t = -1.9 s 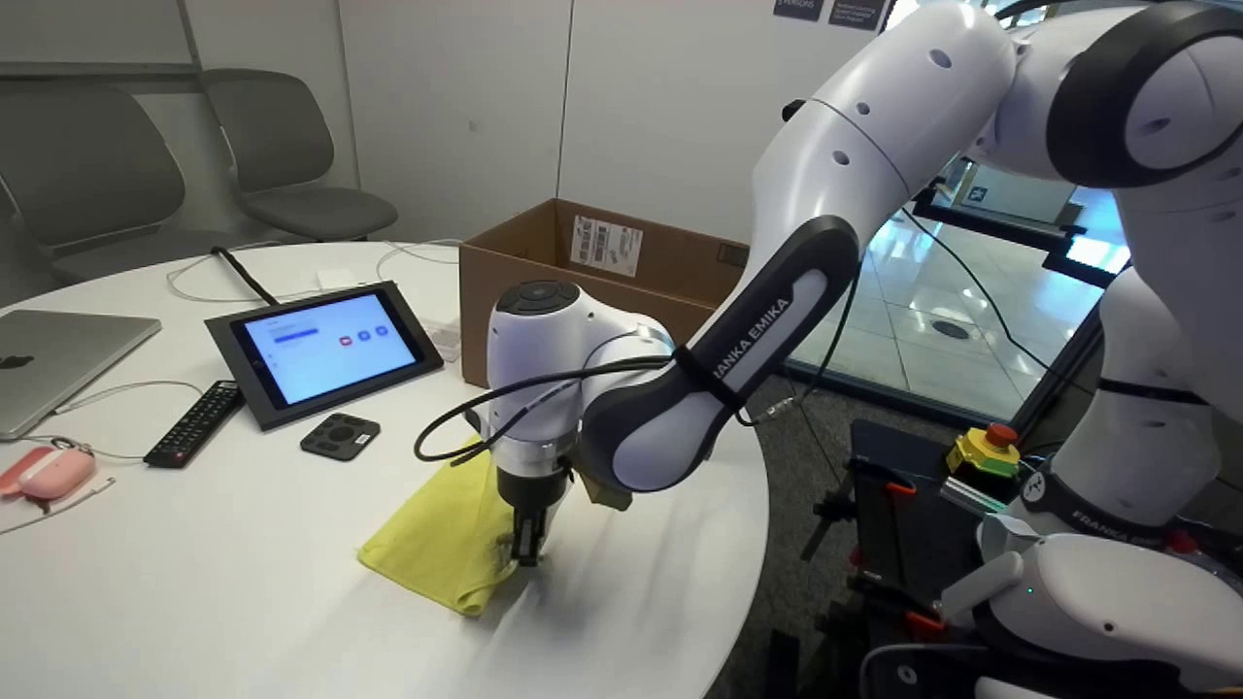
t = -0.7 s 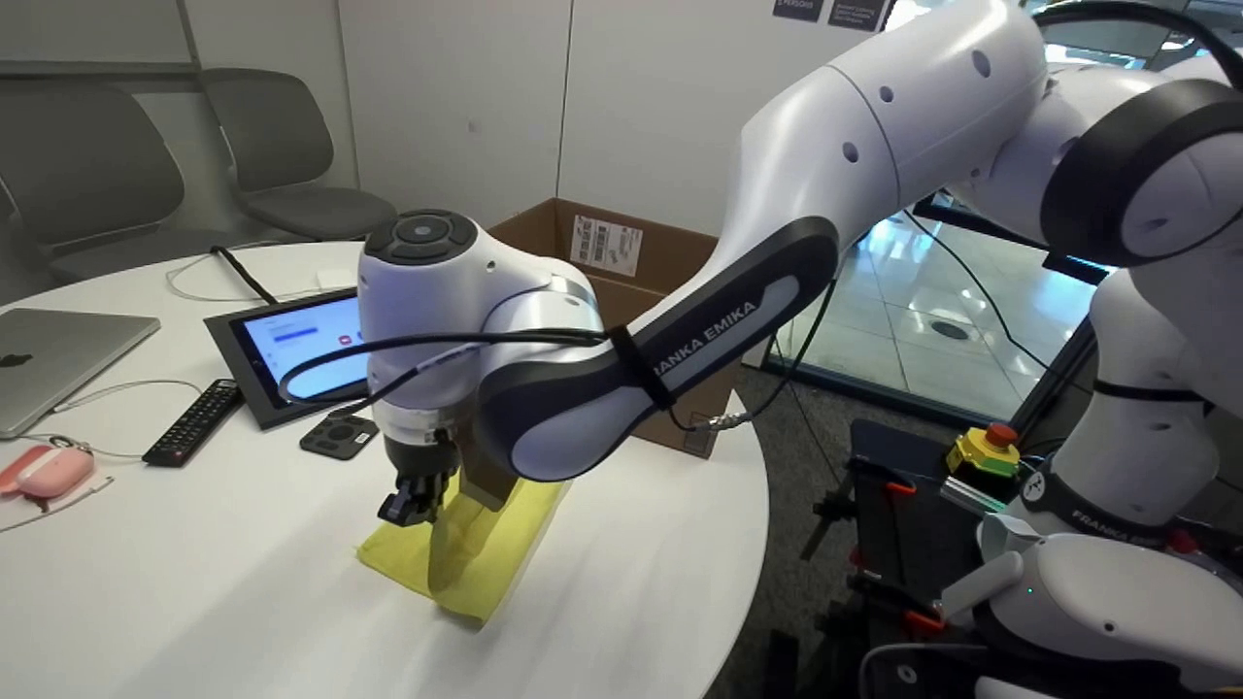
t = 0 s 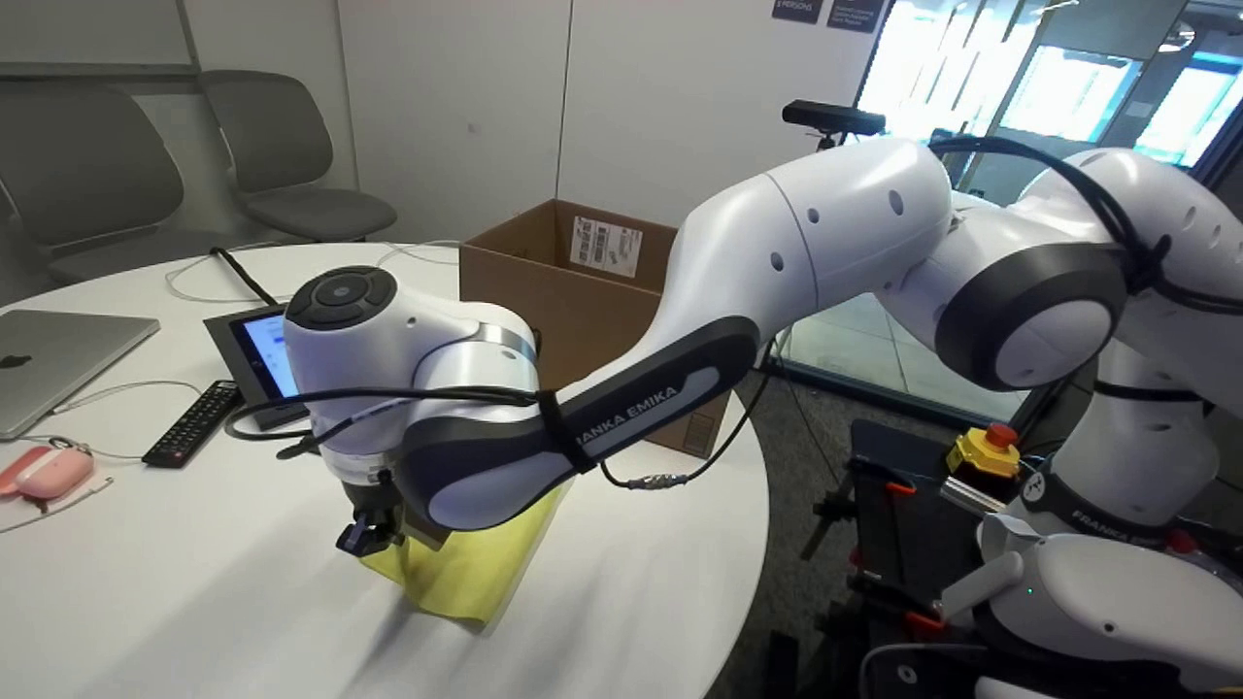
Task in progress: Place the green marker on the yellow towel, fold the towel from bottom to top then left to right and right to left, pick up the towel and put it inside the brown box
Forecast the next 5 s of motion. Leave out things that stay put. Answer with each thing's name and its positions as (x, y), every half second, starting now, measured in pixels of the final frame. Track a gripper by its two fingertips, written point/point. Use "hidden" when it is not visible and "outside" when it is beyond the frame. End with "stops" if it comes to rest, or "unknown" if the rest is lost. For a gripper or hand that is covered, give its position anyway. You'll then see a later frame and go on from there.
gripper: (403, 528)/(397, 537) (380, 516)/(356, 543) (364, 519)/(298, 588) (366, 563)/(314, 653) (393, 553)/(352, 639) (426, 528)/(385, 614) (495, 528)/(464, 615) (538, 548)/(533, 631) (506, 551)/(512, 634) (510, 576)/(534, 655) (507, 567)/(535, 639)

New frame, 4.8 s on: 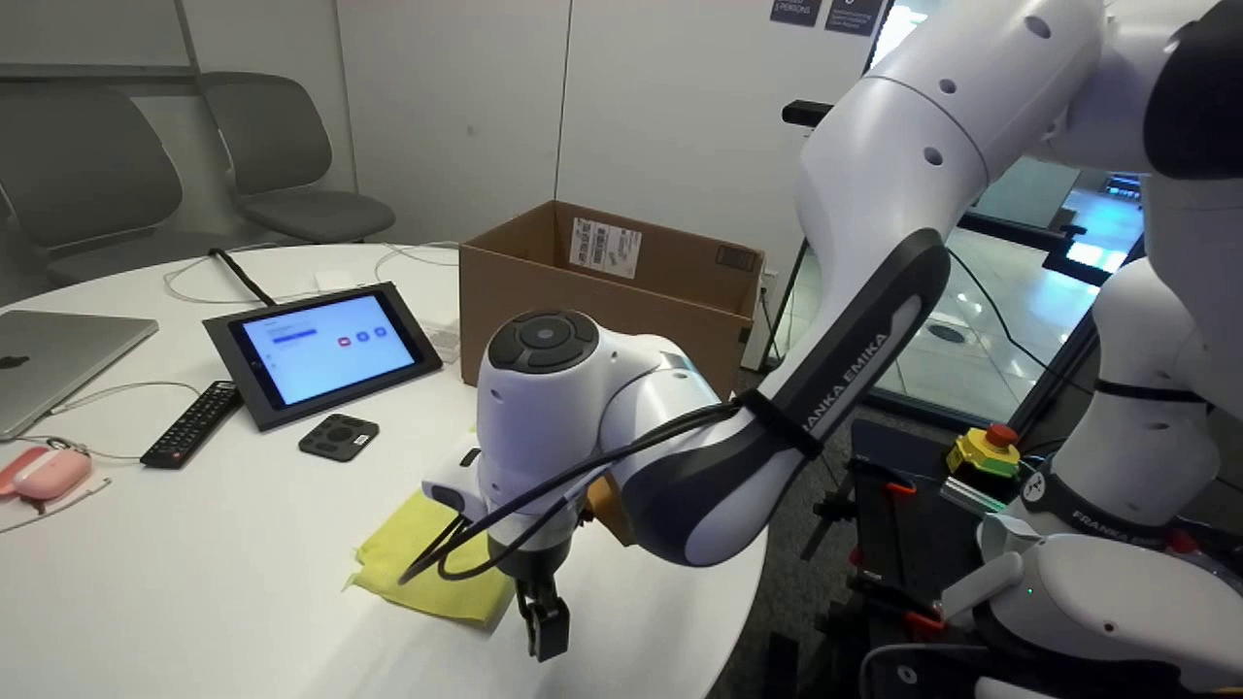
yellow towel: (464, 526) (464, 526) (464, 526) (464, 529) (462, 533) (460, 535) (462, 528) (472, 519) (493, 511) (519, 498) (534, 488)
gripper: (511, 570)/(537, 644) (491, 568)/(520, 639) (474, 577)/(503, 646) (474, 592)/(494, 641) (473, 605)/(477, 615) (470, 609)/(470, 613) (453, 583)/(452, 587) (473, 554)/(471, 558) (523, 538)/(520, 540) (574, 511)/(571, 512) (610, 499)/(602, 499)

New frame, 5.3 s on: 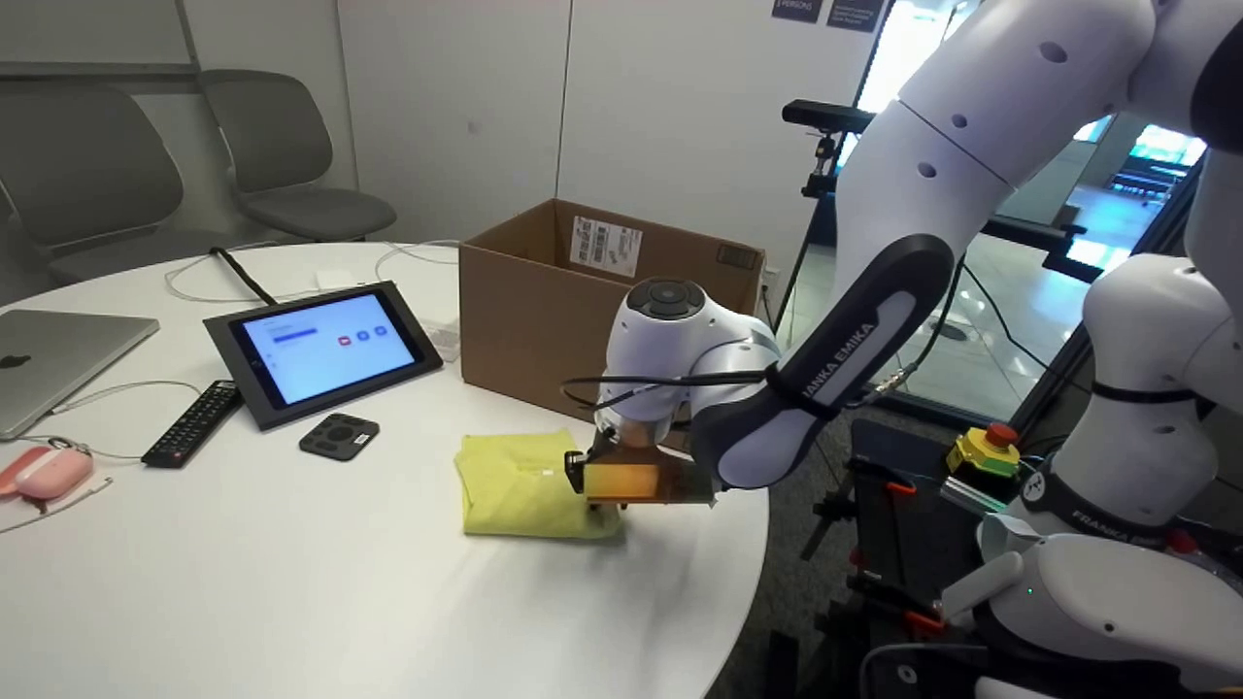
gripper: (620, 503)/(593, 504) (609, 471)/(546, 476) (605, 434)/(539, 437) (615, 439)/(555, 435) (614, 447)/(559, 441) (601, 454)/(547, 450) (598, 456)/(545, 452) (593, 455)/(561, 454) (578, 453)/(575, 453) (564, 440)/(560, 440) (534, 441)/(531, 442)

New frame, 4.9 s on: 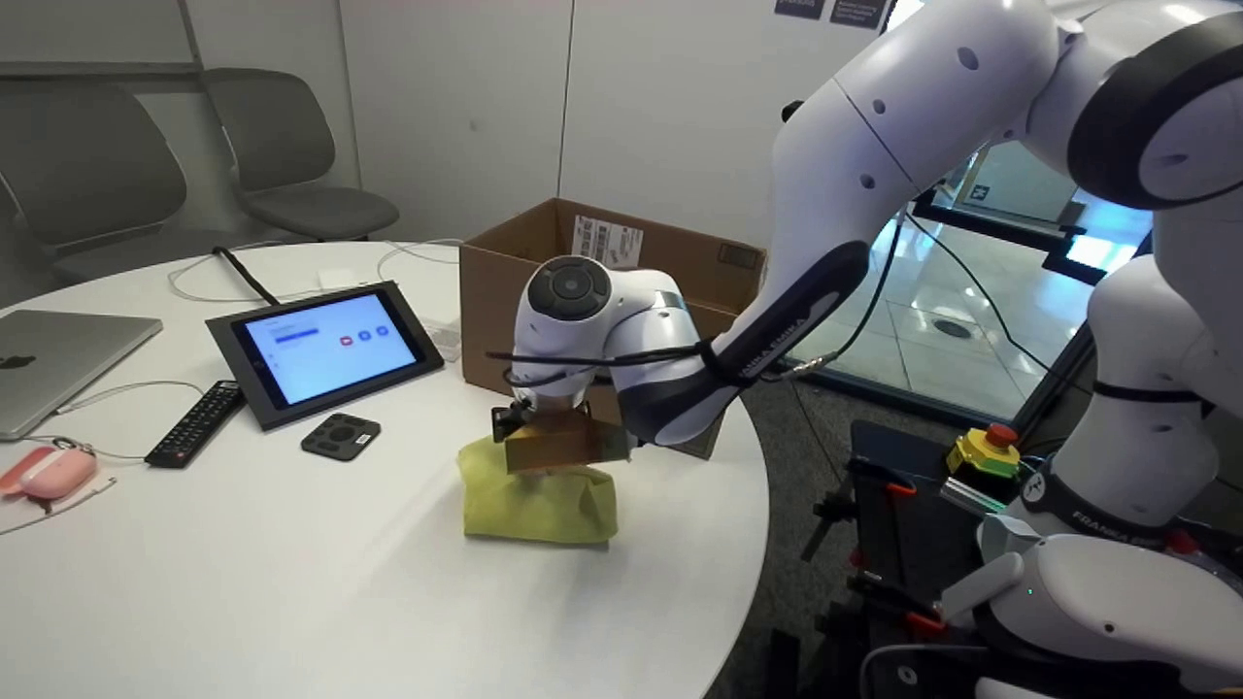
yellow towel: (538, 489) (539, 517) (543, 550) (553, 580) (563, 609) (588, 653) (587, 643) (541, 628) (519, 610) (542, 624) (558, 619)
gripper: (537, 438)/(533, 439) (529, 479)/(525, 480) (528, 515)/(525, 517) (520, 538)/(517, 542) (534, 567)/(533, 572) (571, 646)/(571, 650) (555, 600)/(554, 604) (523, 579)/(522, 581) (516, 536)/(513, 537) (551, 583)/(549, 586) (600, 554)/(598, 556)

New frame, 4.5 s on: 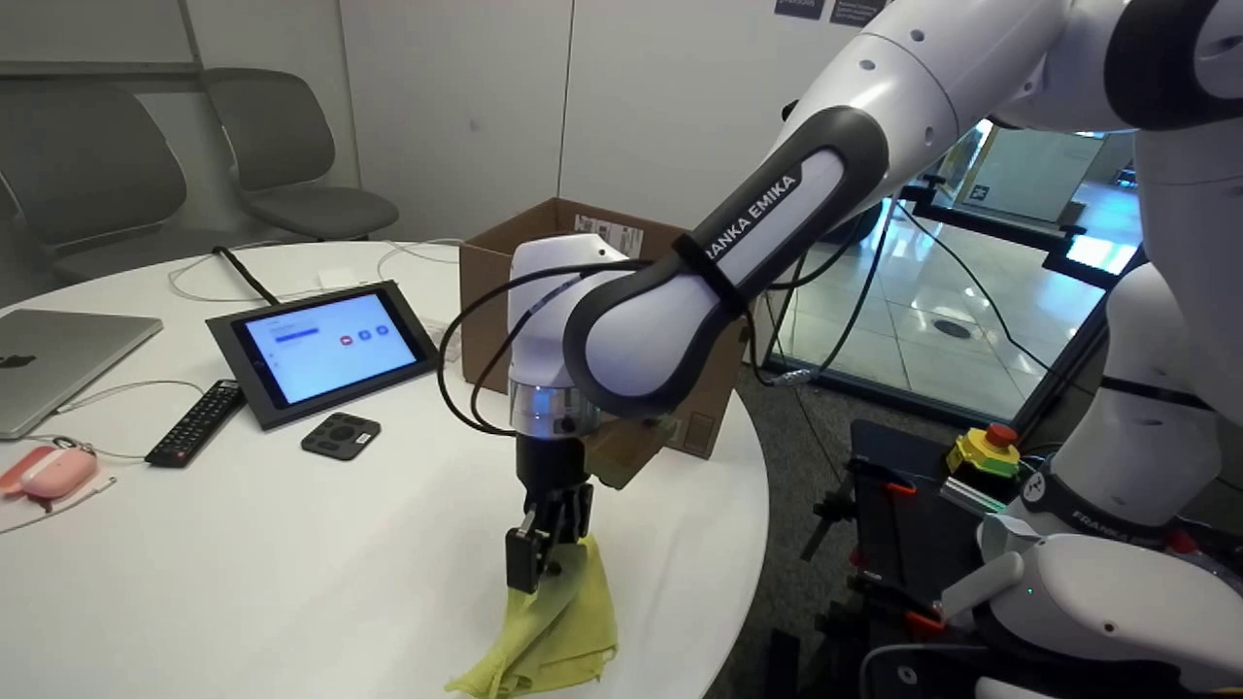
yellow towel: (544, 625) (559, 618) (574, 611) (587, 606) stops
gripper: (555, 582)/(553, 585) (603, 553)/(601, 556) (623, 571)/(619, 578) (609, 514)/(586, 551) (607, 467)/(559, 511) (624, 524)/(548, 561) (646, 598)/(554, 614) (641, 608)/(556, 607) (639, 576)/(563, 579) (626, 575)/(555, 581) (627, 586)/(557, 595)

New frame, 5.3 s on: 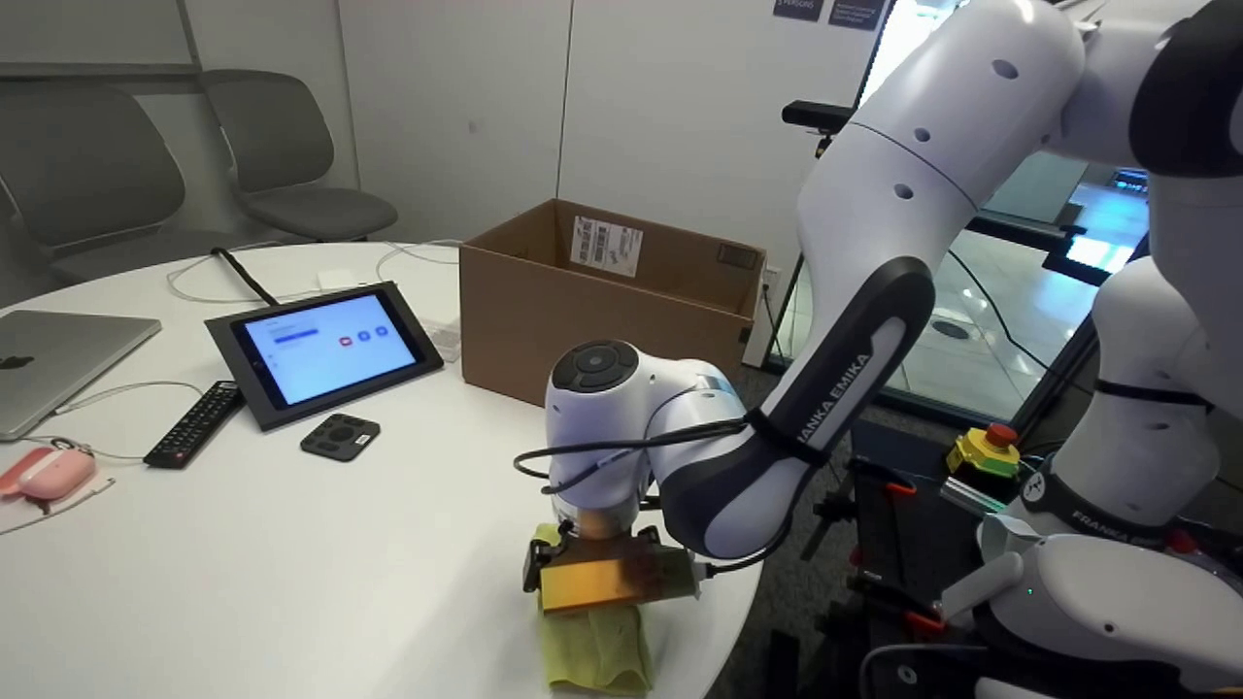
yellow towel: (592, 608) (607, 607) (619, 604) (613, 572) (609, 475) (614, 362) (624, 300) (633, 277) (650, 261) (666, 276) hidden
gripper: (630, 589)/(559, 600) (637, 597)/(589, 608) (623, 602)/(613, 604) (610, 580)/(606, 580) (599, 484)/(596, 484) (603, 355)/(600, 355) (623, 293)/(620, 292) (642, 274)/(640, 273) (664, 263)/(663, 262) (678, 278)/(675, 274) (686, 294)/(668, 273)

